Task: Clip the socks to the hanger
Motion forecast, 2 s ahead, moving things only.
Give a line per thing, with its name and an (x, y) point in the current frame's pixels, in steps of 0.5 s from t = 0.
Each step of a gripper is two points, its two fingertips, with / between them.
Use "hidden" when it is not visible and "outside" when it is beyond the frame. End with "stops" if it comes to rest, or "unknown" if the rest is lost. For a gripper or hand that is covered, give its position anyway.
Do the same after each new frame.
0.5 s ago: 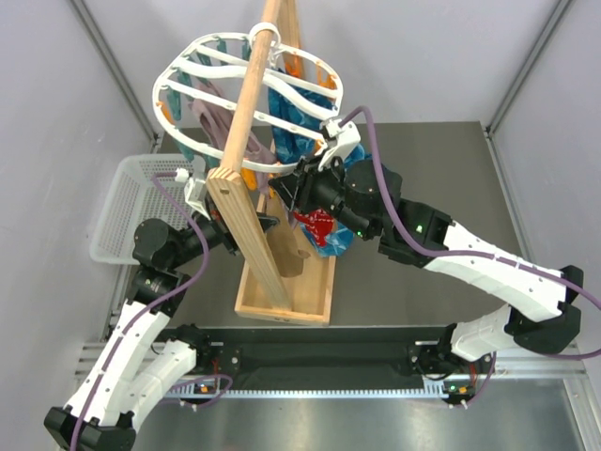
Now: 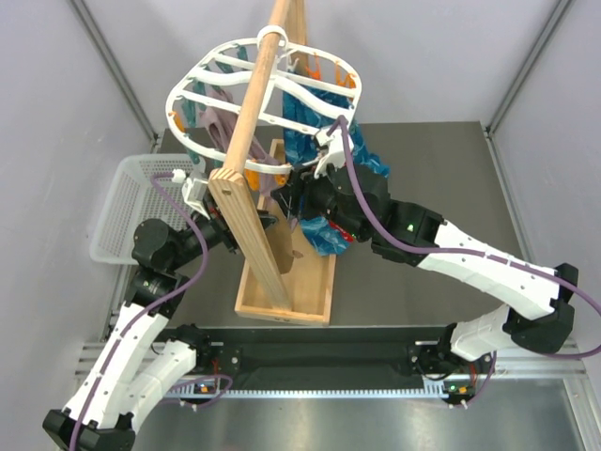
red patterned sock: (335, 205) (338, 202) (333, 188) (314, 208) (311, 203)
blue patterned sock: (328, 166) (328, 165) (329, 164) (341, 164) (341, 164)
mauve sock: (244, 148) (250, 161) (248, 162) (244, 153) (246, 155)
brown sock: (279, 235) (291, 226) (290, 229) (280, 226) (272, 222)
robot's left gripper: (274, 215)/(276, 217) (270, 210)/(276, 216) (234, 221)/(248, 222) (238, 262)/(249, 256) (254, 280)/(262, 272)
robot's right gripper: (274, 191)/(293, 185) (282, 201)/(315, 186) (309, 237)/(338, 215) (341, 280)/(369, 272) (352, 276)/(369, 281)

